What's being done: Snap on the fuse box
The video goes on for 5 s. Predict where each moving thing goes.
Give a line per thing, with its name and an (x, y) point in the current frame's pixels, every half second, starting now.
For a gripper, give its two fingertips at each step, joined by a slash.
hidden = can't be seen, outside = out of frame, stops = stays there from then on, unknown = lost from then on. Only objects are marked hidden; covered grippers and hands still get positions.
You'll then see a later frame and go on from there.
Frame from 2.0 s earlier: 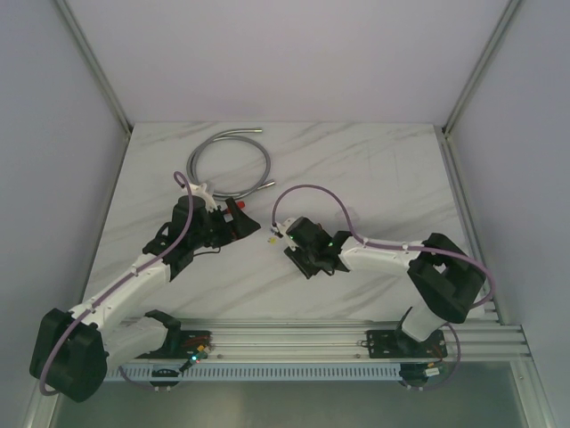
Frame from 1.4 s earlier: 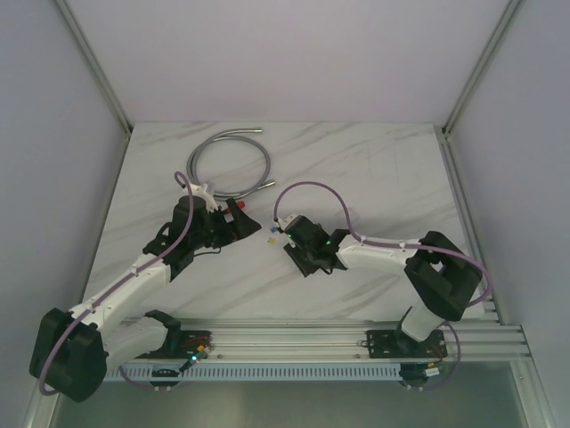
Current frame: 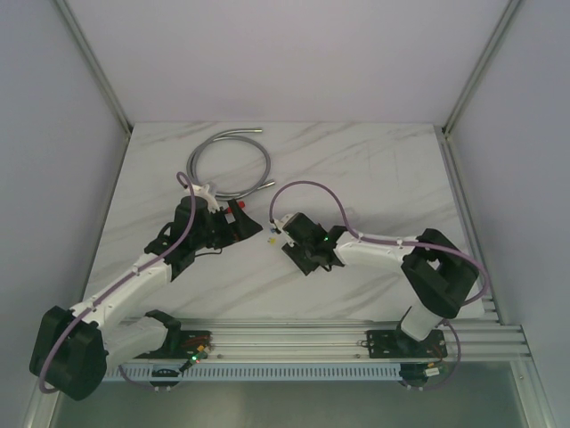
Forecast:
robot's left gripper: (239, 235)/(260, 227) (240, 236)/(261, 227) (240, 236)/(261, 228) (243, 238)/(263, 229) (263, 237)/(277, 231) (279, 240)/(286, 236) (283, 239)/(287, 237) (286, 237)/(287, 236) (286, 235)/(287, 234) (281, 224)/(281, 224) (270, 213)/(270, 213)
robot's right gripper: (302, 267)/(309, 260) (302, 268)/(308, 262) (303, 268)/(308, 263) (308, 269)/(312, 265) (294, 250)/(298, 246) (287, 245)/(291, 241) (286, 243)/(290, 238) (286, 241)/(290, 237) (286, 239)/(290, 235) (281, 230)/(289, 224) (280, 216)/(285, 214)

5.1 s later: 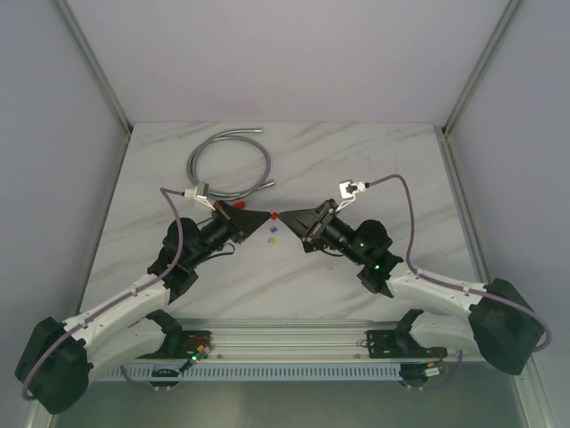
red blade fuse: (274, 216) (282, 214) (289, 212) (298, 213) (310, 226) hidden hidden hidden hidden hidden hidden
robot's left gripper: (270, 213)/(270, 213) (272, 210)/(272, 210) (273, 210)/(273, 210) (259, 216)/(262, 213) (241, 222)/(259, 217) (230, 228)/(254, 222) stops
robot's right gripper: (279, 214)/(283, 212) (278, 209)/(280, 208) (277, 208)/(277, 208) (295, 204)/(296, 204) (309, 221)/(311, 221) (317, 231)/(318, 231) (317, 234)/(319, 234) stops

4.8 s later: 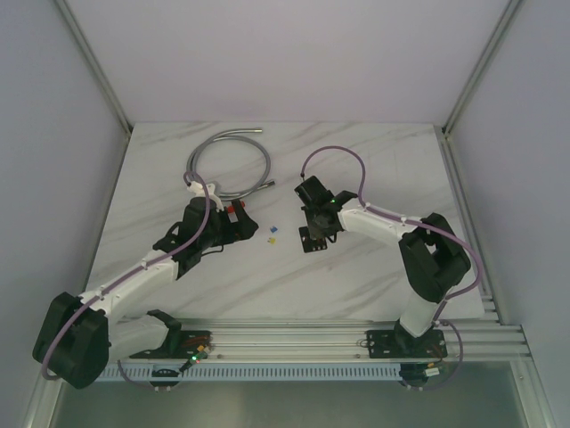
robot's left gripper: (231, 230)/(256, 224) (231, 230)/(256, 224) (231, 230)/(256, 224) (231, 230)/(255, 224) (231, 232)/(255, 226) (230, 230)/(254, 224) (227, 230)/(251, 222) (215, 232)/(236, 221) (217, 235)/(238, 223) (219, 235)/(240, 223) (230, 232)/(246, 221)
robot's right gripper: (317, 236)/(318, 236) (318, 237)/(319, 237) (318, 239)/(320, 239) (318, 233)/(319, 232) (318, 233)/(319, 233) (316, 235)/(317, 235) (301, 236)/(310, 232) (276, 227)/(285, 221) (270, 230)/(279, 224) (273, 230)/(277, 227) (276, 233)/(281, 229)

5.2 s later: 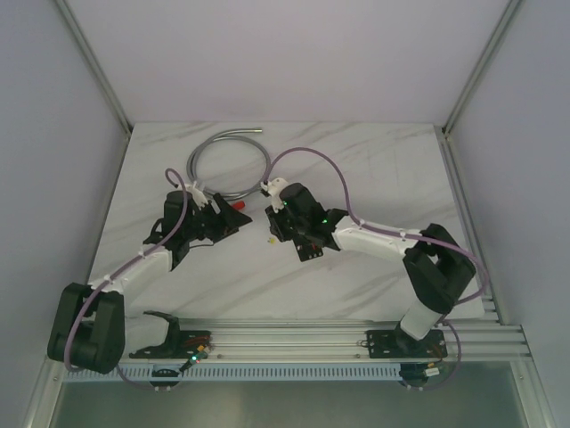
blue blade fuse: hidden hidden hidden hidden (259, 216) (266, 214) (268, 213) (273, 217) (276, 219) hidden hidden
robot's left gripper: (238, 228)/(251, 219) (257, 221)/(263, 216) (260, 223)/(264, 219) (262, 219)/(262, 219) (256, 209)/(256, 209) (265, 207)/(265, 207) (265, 205)/(265, 205) (262, 207)/(263, 206) (242, 220)/(257, 215) (224, 227)/(248, 221) (219, 231)/(244, 224)
robot's right gripper: (272, 230)/(276, 227) (263, 229)/(267, 225) (261, 226)/(265, 222) (260, 225)/(265, 221) (267, 221)/(273, 217) (269, 208)/(272, 207) (267, 208)/(268, 208) (267, 211)/(268, 211) (283, 217)/(285, 217) (306, 232)/(308, 232) (306, 233)/(307, 233)

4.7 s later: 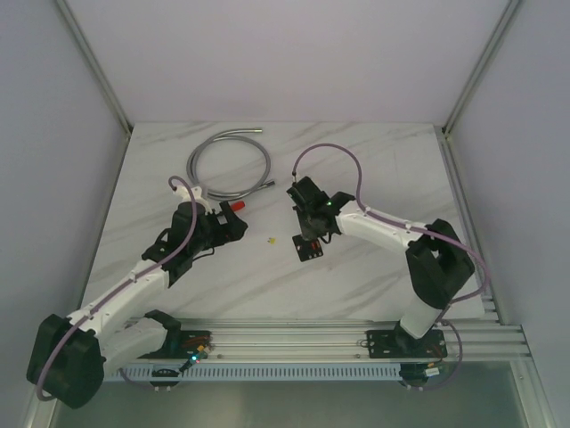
robot's right gripper: (308, 235)/(310, 235) (304, 233)/(306, 233) (304, 236)/(305, 235) (304, 237)/(305, 236) (306, 239)/(307, 238) (306, 239)/(308, 239) (304, 238)/(308, 236) (291, 235)/(298, 232) (271, 242)/(282, 235) (265, 244)/(273, 236) (269, 246)/(275, 239)

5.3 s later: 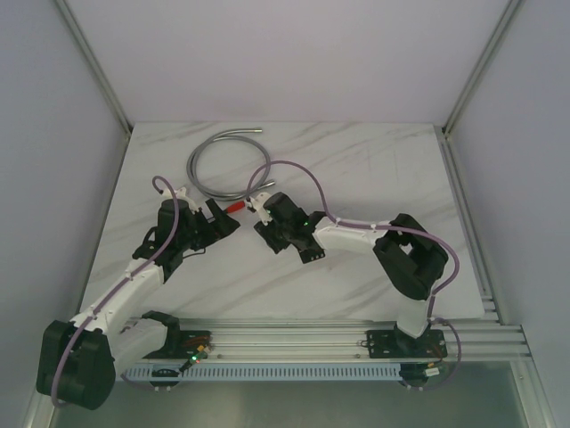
robot's left gripper: (216, 234)/(238, 223) (217, 235)/(238, 223) (218, 235)/(239, 224) (233, 229)/(246, 221) (251, 227)/(257, 222) (260, 228)/(264, 225) (263, 224)/(263, 224) (258, 213)/(258, 213) (259, 208)/(259, 208) stops
robot's right gripper: (269, 244)/(277, 235) (272, 246)/(278, 239) (273, 245)/(277, 241) (273, 241)/(277, 237) (264, 232)/(268, 228) (262, 231)/(266, 227) (262, 231)/(266, 227) (266, 223)/(274, 218) (265, 212)/(269, 211) stops

